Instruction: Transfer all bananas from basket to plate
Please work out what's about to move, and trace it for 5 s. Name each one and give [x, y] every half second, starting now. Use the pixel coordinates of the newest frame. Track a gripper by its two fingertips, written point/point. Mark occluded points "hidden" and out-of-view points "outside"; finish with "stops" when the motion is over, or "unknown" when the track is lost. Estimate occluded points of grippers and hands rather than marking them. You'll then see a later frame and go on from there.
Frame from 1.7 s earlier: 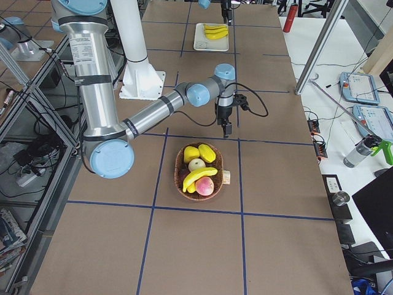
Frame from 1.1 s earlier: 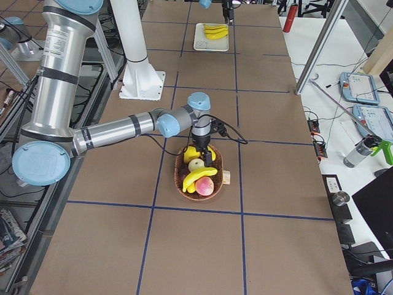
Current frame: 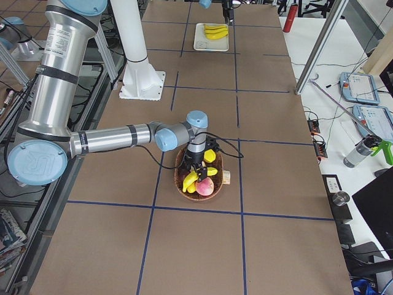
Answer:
yellow banana: [198, 176] [200, 173] [203, 169] [215, 152] [230, 130] [236, 110] [234, 92] [232, 77] [231, 70] [229, 66] [228, 64]
robot's left gripper: [225, 23]/[229, 25] [225, 23]/[229, 25] [225, 23]/[229, 25] [225, 23]/[229, 25] [227, 25]/[232, 27] [229, 29]/[234, 30] [228, 36]/[234, 37] [228, 45]/[235, 45] [228, 54]/[235, 53] [226, 59]/[234, 58] [225, 63]/[232, 63]
robot's right gripper: [189, 170]/[199, 181] [188, 173]/[195, 181] [192, 170]/[197, 175] [207, 158]/[212, 163] [224, 135]/[228, 139] [229, 105]/[231, 110] [225, 84]/[226, 89] [221, 75]/[222, 81] [219, 64]/[219, 70] [217, 61]/[217, 67] [216, 59]/[216, 65]

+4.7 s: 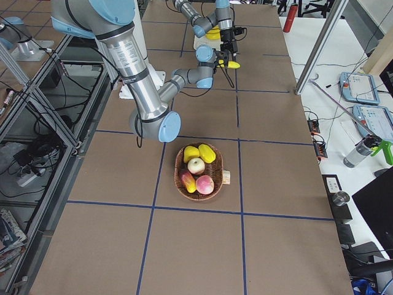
yellow banana: [228, 65] [228, 64] [228, 64] [227, 63] [227, 63] [229, 59] [231, 54] [229, 48] [217, 39] stops
robot's left gripper: [226, 61]/[233, 60] [224, 64]/[231, 64] [225, 66]/[231, 66] [226, 67]/[230, 67] [227, 67]/[230, 67] [229, 65]/[232, 65] [230, 61]/[233, 61] [231, 48]/[233, 49] [222, 38]/[224, 40] [218, 37]/[219, 40] [219, 36]/[221, 40]
robot's right gripper: [216, 60]/[216, 66] [216, 59]/[215, 65] [216, 58]/[215, 64] [215, 59]/[215, 65] [215, 56]/[215, 65] [219, 55]/[218, 70] [225, 68]/[223, 82] [224, 81]/[225, 92] [230, 91]/[235, 101] [233, 104]/[242, 116] [233, 110]/[243, 122]

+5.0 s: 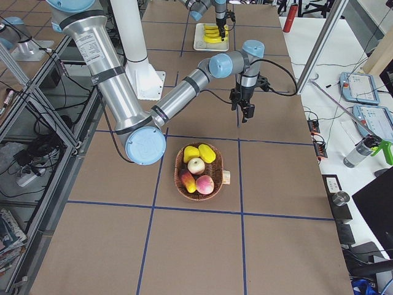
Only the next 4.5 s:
robot's left gripper: [219, 36]/[221, 40] [223, 24]/[224, 31] [226, 4]/[224, 10] outside outside stops
robot's right gripper: [233, 110]/[243, 122] [232, 115]/[241, 127] [226, 137]/[235, 153] [208, 159]/[215, 179] [204, 168]/[209, 189] [202, 174]/[205, 194] [205, 176]/[207, 197] stops

